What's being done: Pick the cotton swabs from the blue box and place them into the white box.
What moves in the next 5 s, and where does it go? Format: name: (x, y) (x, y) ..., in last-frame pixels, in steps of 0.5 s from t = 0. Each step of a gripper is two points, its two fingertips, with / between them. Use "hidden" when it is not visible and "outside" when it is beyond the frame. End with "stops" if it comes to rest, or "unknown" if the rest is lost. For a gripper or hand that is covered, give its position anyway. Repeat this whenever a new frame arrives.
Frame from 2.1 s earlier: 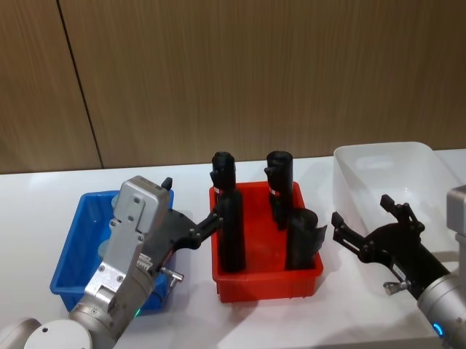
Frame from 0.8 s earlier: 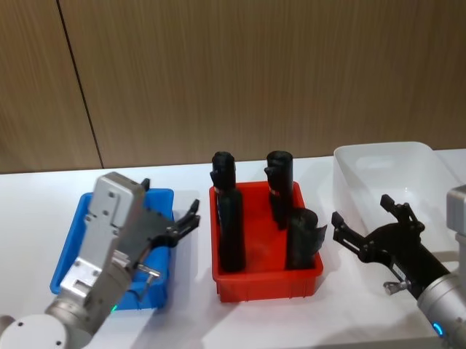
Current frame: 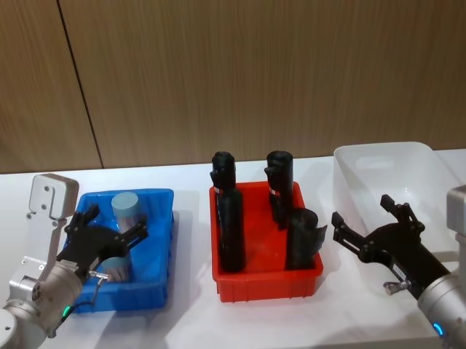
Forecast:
cotton swab jar with blue lid: (116, 260) (116, 260) (116, 260) (117, 258) (119, 248) (122, 237) (141, 215) (166, 210) (190, 216) (213, 227) (218, 229)
robot's left gripper: (95, 214)/(140, 224) (87, 235)/(131, 241) (92, 248)/(133, 253) (99, 254)/(132, 259) (101, 253)/(128, 256) (107, 227)/(135, 233) (126, 201)/(153, 212) (153, 193)/(176, 209) (181, 199)/(200, 219) (203, 207)/(219, 229) (209, 208)/(224, 231)

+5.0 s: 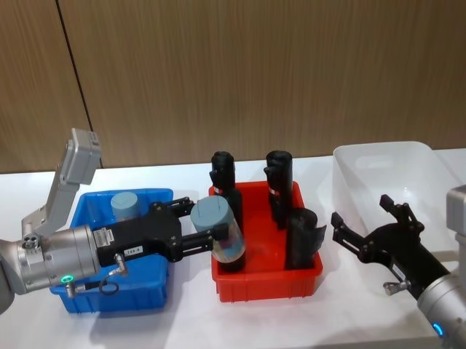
cotton swab jar with blue lid: (218, 229) (220, 230) (220, 230) (220, 230) (220, 230) (220, 230) (220, 230) (219, 230) (216, 229) (213, 228) (239, 220)
robot's right gripper: (334, 215)/(381, 198) (321, 221)/(364, 201) (299, 233)/(336, 207) (269, 255)/(299, 221) (244, 265)/(271, 227) (227, 265)/(253, 226) (214, 264)/(239, 224) (204, 260)/(229, 220) (203, 252)/(219, 226) (199, 251)/(215, 225) (215, 243)/(232, 219)

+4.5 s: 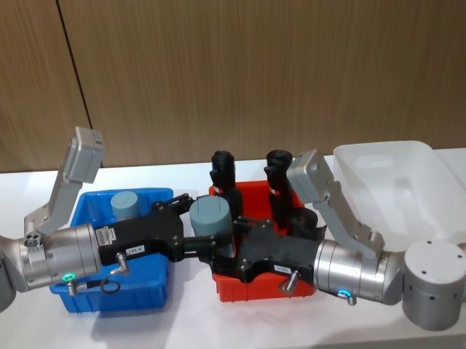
cotton swab jar with blue lid: (213, 228) (239, 220) (276, 206) (326, 181) (371, 164) (405, 190) (432, 241) stops
robot's left gripper: (208, 205)/(228, 236) (207, 204)/(228, 238) (207, 204)/(228, 238) (207, 204)/(228, 238) (207, 204)/(228, 238) (207, 204)/(228, 238) (207, 204)/(228, 238) (207, 204)/(231, 237) (205, 202)/(235, 234) (199, 199)/(234, 229) (191, 195)/(230, 222)
robot's right gripper: (199, 251)/(215, 225) (215, 243)/(232, 219) (260, 225)/(279, 203) (310, 197)/(330, 179) (353, 174)/(376, 162) (386, 175)/(410, 168) (390, 181)/(427, 172) (384, 185)/(423, 175) (365, 197)/(405, 184) (348, 207)/(391, 192) (336, 214)/(382, 197)

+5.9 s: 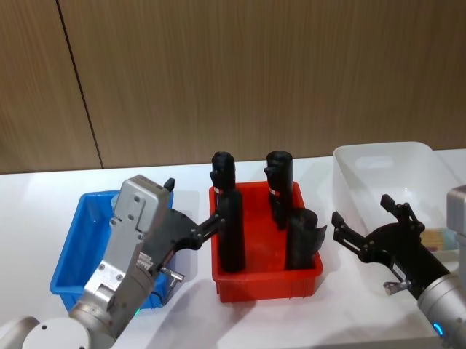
black garbage bag roll: (301, 241) (301, 241) (301, 241) (301, 241) (301, 241) (301, 241) (299, 241) (298, 236) (303, 216) (334, 170) (357, 161)
robot's right gripper: (335, 215)/(382, 198) (334, 215)/(381, 198) (322, 225)/(367, 204) (308, 233)/(348, 210) (294, 236)/(331, 212) (283, 239)/(317, 216) (284, 234)/(304, 219) (283, 230)/(300, 217) (286, 198)/(305, 185) (317, 147)/(339, 136) (358, 122)/(381, 112)

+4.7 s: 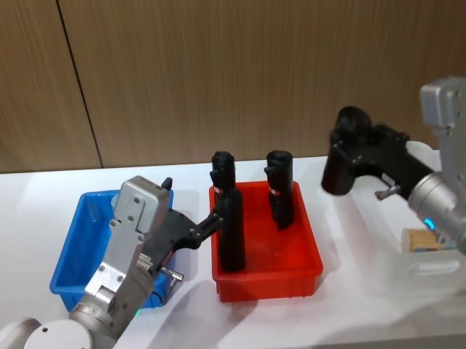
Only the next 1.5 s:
black garbage bag roll: (346, 151) (364, 168) (382, 184) (397, 197)
robot's right gripper: (335, 132)/(358, 121) (367, 124)/(390, 114) (381, 140)/(403, 132) (386, 157)/(416, 149)

